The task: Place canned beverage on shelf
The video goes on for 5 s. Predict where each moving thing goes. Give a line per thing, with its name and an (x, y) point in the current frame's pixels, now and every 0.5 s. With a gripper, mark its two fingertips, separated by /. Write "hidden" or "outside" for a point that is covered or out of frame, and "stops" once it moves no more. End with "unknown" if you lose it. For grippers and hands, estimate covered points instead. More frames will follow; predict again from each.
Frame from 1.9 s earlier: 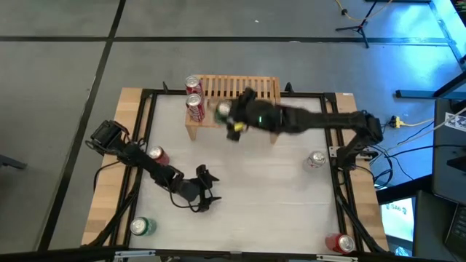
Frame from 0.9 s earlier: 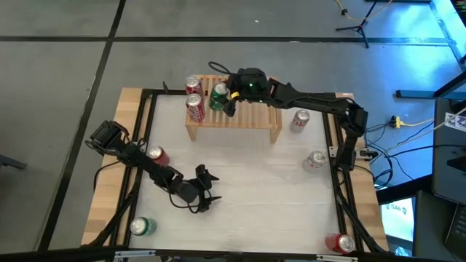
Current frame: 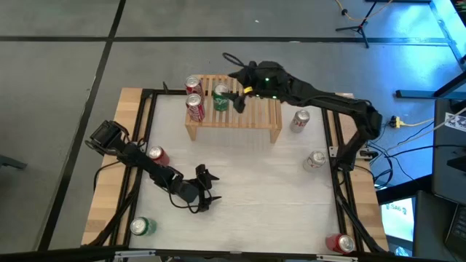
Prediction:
robot's left gripper: (220, 180)/(222, 197) (220, 180)/(222, 197) (220, 180)/(222, 197) (220, 180)/(222, 197) (220, 180)/(222, 197) (220, 180)/(222, 197) (220, 180)/(222, 197) (221, 181)/(223, 198) (224, 183)/(225, 201) (198, 178)/(205, 196) (180, 206)/(191, 221)
robot's right gripper: (221, 93)/(228, 76) (230, 110)/(235, 93) (225, 108)/(230, 91) (219, 108)/(224, 92) (215, 106)/(220, 89) (224, 105)/(229, 88) (221, 107)/(227, 90) (227, 114)/(231, 96) (251, 180)/(243, 161) (257, 203)/(248, 184) (262, 215)/(255, 196)

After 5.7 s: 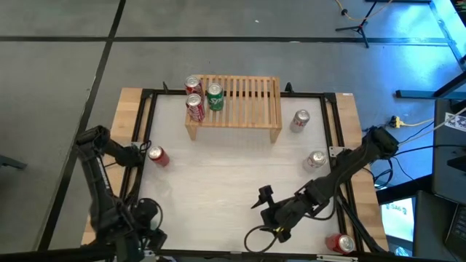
green soda can: hidden (144, 227) (157, 230) (178, 230) (183, 225) (186, 223) (187, 222) (186, 221) (197, 221) (215, 216) (220, 212)
robot's left gripper: (144, 229)/(160, 238) (131, 222)/(149, 231) (132, 223)/(149, 231) (138, 220)/(154, 230) (164, 218)/(173, 235) (180, 211)/(183, 230) (185, 212)/(188, 230) (187, 212)/(190, 226) (195, 212)/(199, 227) (214, 207)/(217, 222) (219, 203)/(223, 218)
robot's right gripper: (259, 228)/(252, 208) (257, 230)/(250, 210) (256, 230)/(250, 209) (256, 230)/(249, 210) (256, 229)/(249, 209) (255, 227)/(248, 208) (254, 226)/(248, 207) (252, 226)/(247, 207) (252, 228)/(246, 209) (244, 223)/(240, 207) (240, 222)/(236, 199)

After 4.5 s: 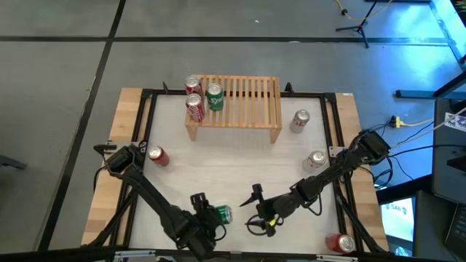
green soda can: (215, 216) (220, 212) (224, 210) (229, 210) (244, 204) (241, 206) (240, 213) (241, 211) stops
robot's left gripper: (214, 207)/(217, 222) (219, 203)/(223, 218) (224, 200)/(227, 215) (222, 201)/(225, 221) (207, 206)/(213, 227) (213, 199)/(222, 218) (226, 206)/(231, 227) (228, 201)/(229, 225) (227, 188)/(228, 212) (234, 198)/(230, 222) (242, 199)/(243, 225)
robot's right gripper: (244, 223)/(240, 207) (240, 222)/(236, 199) (231, 221)/(228, 199) (233, 217)/(230, 201) (249, 211)/(248, 195) (246, 214)/(245, 197) (247, 220)/(245, 202) (248, 219)/(246, 199) (248, 217)/(248, 197) (247, 215)/(247, 196) (245, 215)/(243, 196)

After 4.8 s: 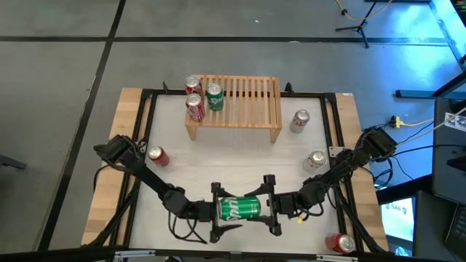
green soda can: (239, 208) (238, 210) (235, 209) (228, 205) (218, 199) (215, 198) (211, 198) stops
robot's left gripper: (242, 200)/(241, 226) (237, 202)/(239, 226) (236, 203)/(238, 222) (225, 196)/(230, 214) (223, 192)/(223, 206) (217, 187)/(217, 201) (217, 189)/(217, 206) (209, 189)/(210, 206) (196, 195)/(199, 213) (199, 212)/(203, 228) (212, 219)/(213, 237)
robot's right gripper: (245, 214)/(244, 194) (244, 215)/(243, 196) (244, 215)/(243, 195) (257, 215)/(256, 192) (267, 217)/(264, 196) (266, 216)/(264, 195) (266, 216)/(264, 195) (265, 215)/(263, 195) (258, 207)/(257, 186) (244, 200)/(245, 180) (234, 195)/(236, 176)

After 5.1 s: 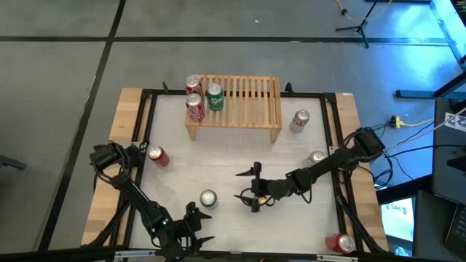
robot's left gripper: (213, 218)/(215, 236) (211, 219)/(213, 237) (209, 214)/(213, 232) (205, 208)/(210, 225) stops
robot's right gripper: (233, 194)/(235, 175) (222, 181)/(226, 163) (212, 183)/(217, 166) (213, 194)/(216, 176) (216, 205)/(217, 186) (223, 205)/(223, 186) (220, 213)/(218, 192) (210, 213)/(209, 192) (208, 213)/(207, 192) (208, 216)/(206, 195) (208, 216)/(206, 196)

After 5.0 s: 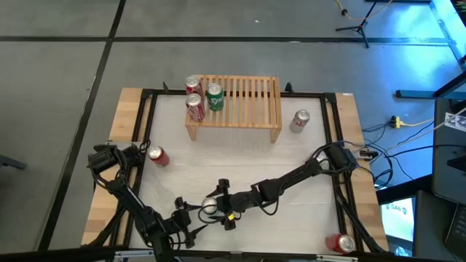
green soda can: (210, 207) (209, 207) (216, 199) (226, 161) (221, 119) (219, 115) (217, 111) stops
robot's left gripper: (203, 207)/(208, 224) (203, 207)/(208, 224) (203, 210)/(208, 227) (206, 207)/(210, 224) (203, 190)/(207, 206) (204, 183)/(207, 198) stops
robot's right gripper: (208, 216)/(206, 196) (205, 214)/(204, 198) (211, 205)/(209, 188) (220, 168)/(221, 151) (215, 125)/(219, 110) (213, 114)/(216, 100) (210, 115)/(214, 101) (209, 114)/(214, 99) stops

